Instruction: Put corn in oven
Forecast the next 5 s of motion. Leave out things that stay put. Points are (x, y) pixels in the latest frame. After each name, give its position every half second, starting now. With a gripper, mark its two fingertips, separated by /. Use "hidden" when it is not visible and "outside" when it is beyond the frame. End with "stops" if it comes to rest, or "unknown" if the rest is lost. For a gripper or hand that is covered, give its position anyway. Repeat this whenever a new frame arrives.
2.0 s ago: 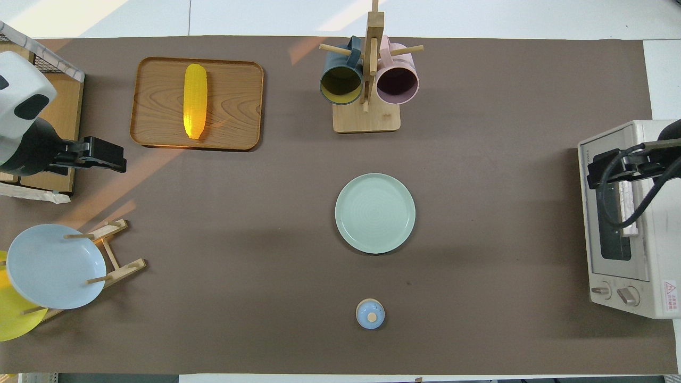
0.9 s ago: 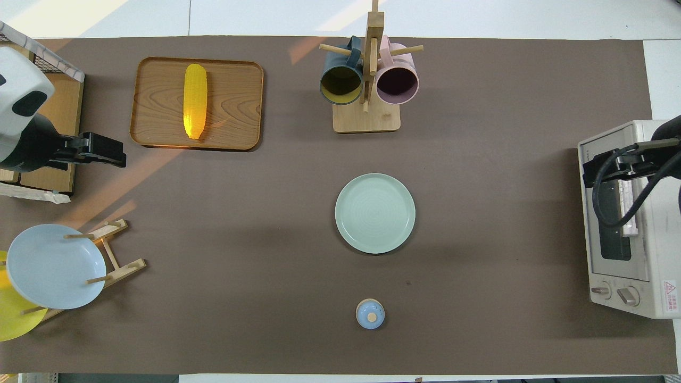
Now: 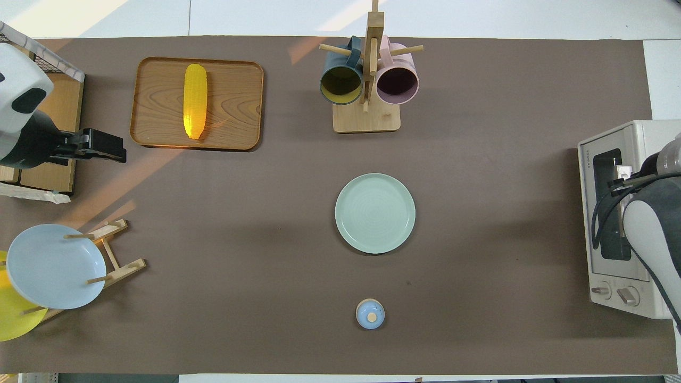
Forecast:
yellow corn cob: (195, 101) (195, 101) (195, 101) (195, 101) (195, 101) (193, 100) (197, 103) (217, 121) (302, 187) (372, 220) (378, 221)
toaster oven door with glass window: (614, 203) (614, 203) (569, 206) (555, 208) stops
robot's left gripper: (119, 154)/(64, 158) (133, 151)/(80, 155) (165, 148)/(116, 149) (204, 120)/(166, 114) (207, 94)/(171, 88) (210, 96)/(176, 90) (211, 96)/(190, 93) (237, 124)/(212, 123) (345, 189)/(319, 191) (389, 212)/(366, 214) (391, 206)/(357, 209)
robot's right gripper: (622, 189)/(621, 189) (618, 189)/(618, 189) (539, 193)/(539, 193) (508, 198)/(507, 198) (496, 196)/(495, 196) (596, 190)/(563, 185) (632, 192)/(575, 189) (631, 192)/(574, 189) (628, 191)/(571, 189) stops

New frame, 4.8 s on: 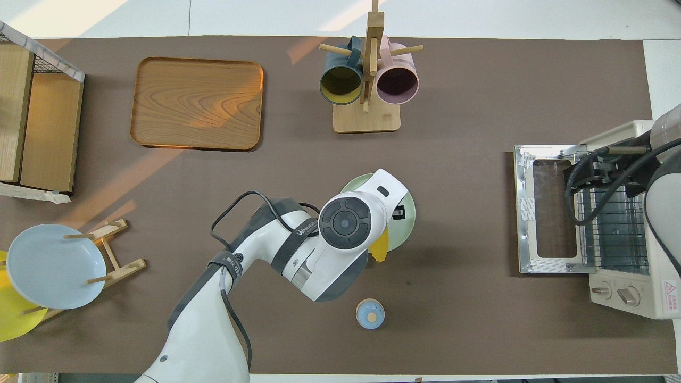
yellow corn cob: (379, 222) (377, 219) (374, 216) (375, 214) (377, 213) (377, 213) (377, 213) (377, 213) (390, 207) (426, 190) hidden
pale green plate: (375, 213) (375, 213) (375, 213) (375, 213) (375, 213) (375, 213) (375, 213) (375, 213) (386, 207) (415, 189) hidden
robot's left gripper: (388, 210)/(365, 212) (376, 186)/(336, 193) (258, 131)/(214, 138) (176, 125)/(130, 123) (145, 127)/(98, 121) (133, 126)/(86, 120) (141, 122)/(95, 123) (144, 119)/(99, 124) (146, 118)/(101, 123) (151, 118)/(106, 123) (161, 118)/(116, 121)
robot's right gripper: (625, 191)/(568, 190) (624, 191)/(567, 190) (515, 185)/(462, 189) (364, 212)/(321, 212) (342, 219)/(325, 219) (340, 227)/(326, 227) (338, 226)/(335, 226) (349, 225)/(331, 226) (342, 224)/(341, 224) (398, 188)/(397, 188) (524, 183)/(523, 183)

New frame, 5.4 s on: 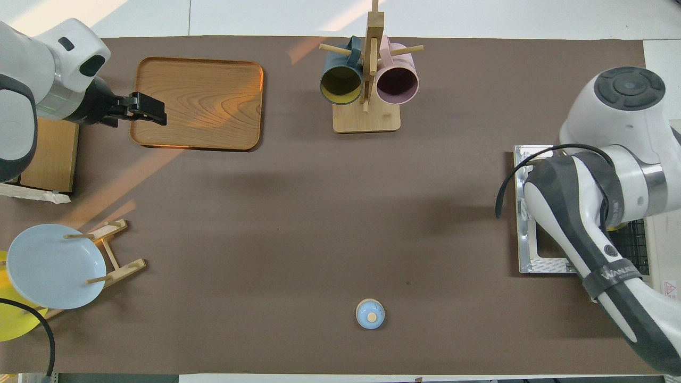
toaster oven door with glass window: (552, 209) (552, 209) (552, 209) (552, 209) (552, 209) (556, 208) (586, 205) (610, 203) stops
robot's left gripper: (161, 117)/(115, 120) (161, 114)/(115, 117) (160, 113)/(113, 115) (121, 153)/(64, 152) (135, 172)/(79, 170) (135, 170)/(80, 167) stops
robot's right gripper: (557, 190)/(556, 190) (576, 200)/(573, 201) (578, 198)/(555, 201) (522, 191)/(520, 191) (503, 200)/(503, 200) (516, 200)/(516, 201) (597, 194)/(597, 194) (631, 197)/(613, 200) (646, 186)/(588, 193) (645, 181)/(588, 188) (646, 176)/(588, 183)

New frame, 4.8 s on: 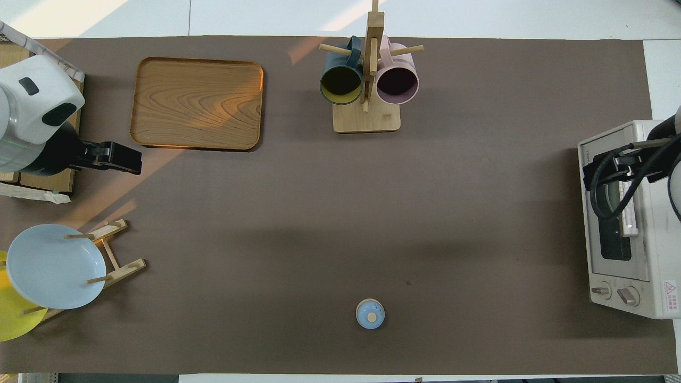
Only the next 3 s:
robot's right gripper: (646, 177)/(588, 185) (645, 175)/(588, 182) (663, 172)/(605, 175) (656, 167)/(598, 171) (639, 165)/(580, 172) (648, 164)/(590, 169) (649, 177)/(590, 177)

